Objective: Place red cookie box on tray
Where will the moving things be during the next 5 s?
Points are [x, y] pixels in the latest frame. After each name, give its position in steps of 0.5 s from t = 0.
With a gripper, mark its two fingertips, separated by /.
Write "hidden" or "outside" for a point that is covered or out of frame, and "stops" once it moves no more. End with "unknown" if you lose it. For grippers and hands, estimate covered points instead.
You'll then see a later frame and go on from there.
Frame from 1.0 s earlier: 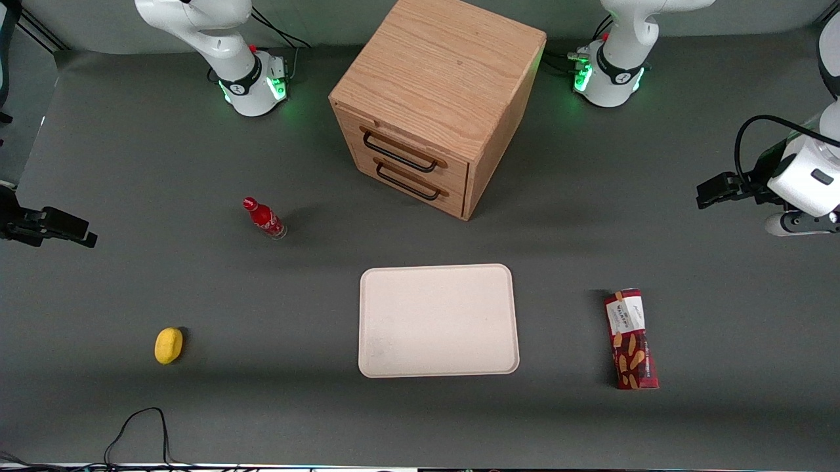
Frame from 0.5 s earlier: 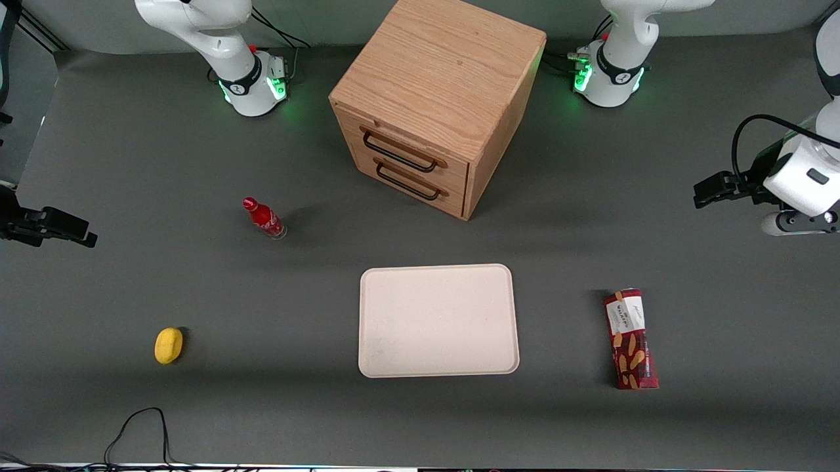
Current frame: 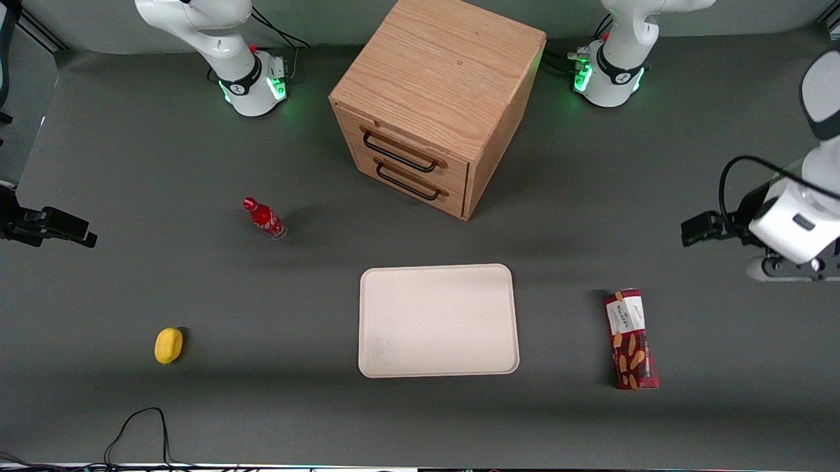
red cookie box: [631, 340] [631, 340] [631, 340] [631, 340] [631, 340] [633, 340] [639, 345] [649, 348] [712, 308] [715, 274] [584, 269]
gripper: [685, 240]/[738, 240] [662, 308]/[713, 307] [675, 317]/[727, 318] [646, 328]/[692, 331] [618, 336]/[659, 339] [613, 332]/[648, 334] [627, 335]/[632, 335] [645, 344]/[646, 344] [713, 296]/[715, 296] [717, 265]/[719, 265] [564, 257]/[565, 257]

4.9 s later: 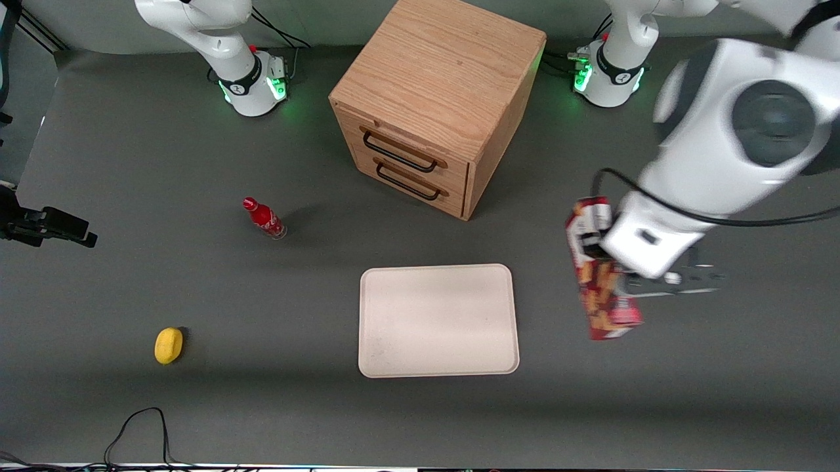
red cookie box: [604, 269] [511, 269] [502, 293] [497, 307] stops
gripper: [598, 259]/[599, 259] [508, 251]/[509, 251] [500, 288]/[501, 288] [492, 302]/[493, 302] [490, 304]/[496, 304] [478, 307]/[513, 304] [516, 258]/[565, 253] [634, 219]/[691, 217] [686, 211]/[742, 211] [695, 220]/[748, 218] [695, 223]/[747, 220]

